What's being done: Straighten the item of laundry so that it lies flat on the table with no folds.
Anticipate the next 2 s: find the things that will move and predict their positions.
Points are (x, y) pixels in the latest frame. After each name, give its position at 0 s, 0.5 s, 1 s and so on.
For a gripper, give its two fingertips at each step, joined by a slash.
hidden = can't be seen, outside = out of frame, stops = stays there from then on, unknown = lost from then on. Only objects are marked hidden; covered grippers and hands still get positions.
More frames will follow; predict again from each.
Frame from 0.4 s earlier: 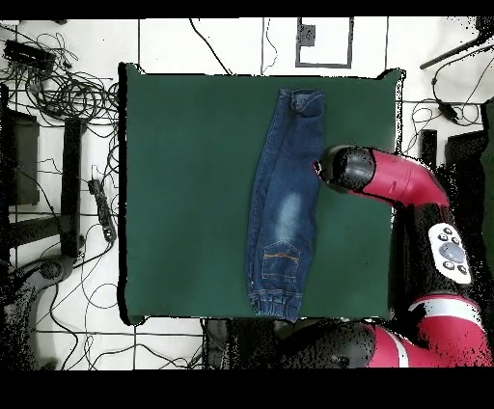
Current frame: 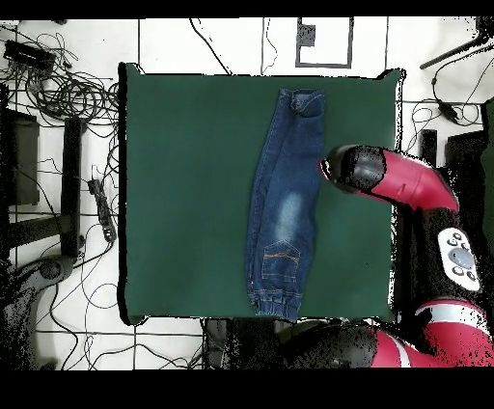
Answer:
gripper: (343, 161)/(343, 161) (359, 160)/(359, 160) (362, 157)/(362, 157) (351, 152)/(367, 150) (352, 145)/(368, 143)

